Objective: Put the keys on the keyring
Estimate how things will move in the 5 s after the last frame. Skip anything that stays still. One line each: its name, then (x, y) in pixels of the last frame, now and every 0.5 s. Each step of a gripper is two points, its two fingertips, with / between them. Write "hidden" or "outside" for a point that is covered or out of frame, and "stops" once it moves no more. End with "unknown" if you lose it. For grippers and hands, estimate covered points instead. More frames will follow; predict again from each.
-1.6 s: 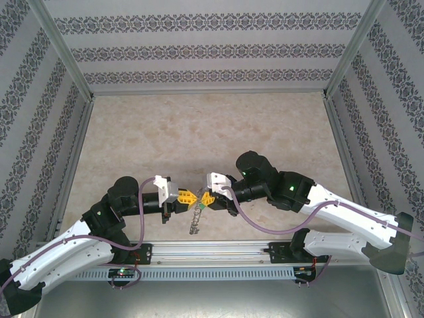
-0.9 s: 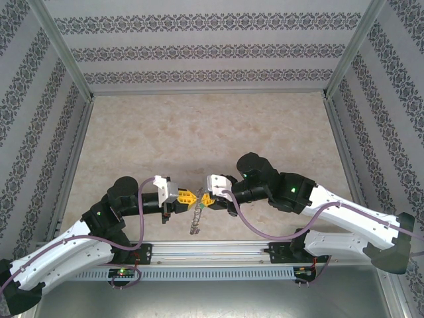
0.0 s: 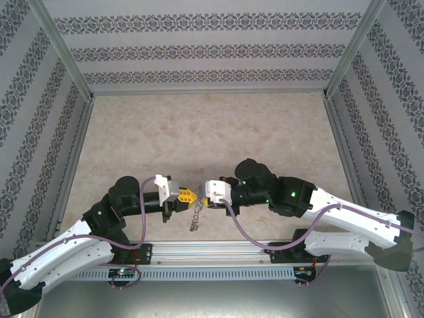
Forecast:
key with green tag: (202, 204) (203, 203) (202, 206) (202, 207) (201, 208) (202, 206) (203, 207) (205, 210) (206, 212) (201, 207) (201, 203)
robot's right gripper: (204, 201)/(204, 201) (206, 205)/(206, 197) (208, 200)/(209, 190) (203, 204)/(203, 197) (200, 203)/(200, 200) (202, 200)/(202, 200) (205, 201)/(205, 201) (206, 203)/(206, 203) (206, 205)/(205, 200) (205, 208)/(204, 196) (201, 204)/(201, 195)

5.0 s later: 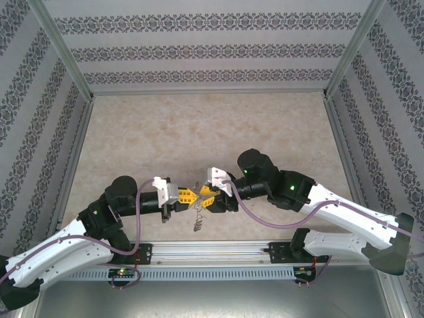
robot's right gripper: (201, 204)/(201, 195) (202, 201)/(202, 197) (206, 200)/(206, 197) (204, 199)/(204, 199) (212, 200)/(212, 192) (205, 200)/(206, 194) (204, 203)/(204, 196) (203, 199)/(203, 199) (203, 198)/(203, 198) (204, 202)/(204, 197) (203, 195)/(203, 195)

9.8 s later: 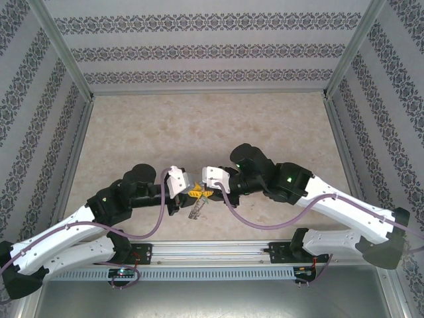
metal keyring holder with small rings: (198, 203) (200, 206) (202, 207) (205, 207) (203, 205) (204, 209) (204, 206) (205, 208) (208, 206) (207, 209) (204, 209)
robot's left gripper: (201, 189)/(202, 194) (202, 195)/(202, 196) (204, 198)/(204, 198) (203, 198)/(203, 199) (203, 191)/(203, 195) (204, 197)/(204, 197) (203, 197)/(203, 198) (203, 196)/(203, 196) (204, 191)/(205, 194) (204, 195)/(204, 196) (203, 196)/(203, 196)

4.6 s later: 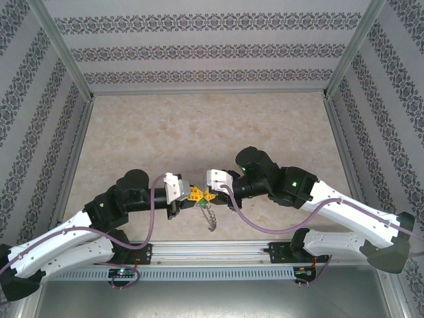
metal keyring holder with small rings: (207, 210) (203, 209) (202, 207) (205, 208) (205, 210) (209, 209) (205, 209) (202, 207) (203, 205) (204, 204) (201, 196)
robot's right gripper: (206, 196)/(206, 196) (206, 200)/(205, 197) (206, 198)/(206, 198) (208, 199)/(208, 199) (208, 199)/(208, 199) (208, 199)/(208, 196) (208, 199)/(208, 196) (213, 208)/(214, 195) (202, 205)/(203, 195) (202, 199)/(202, 199) (209, 194)/(210, 194)

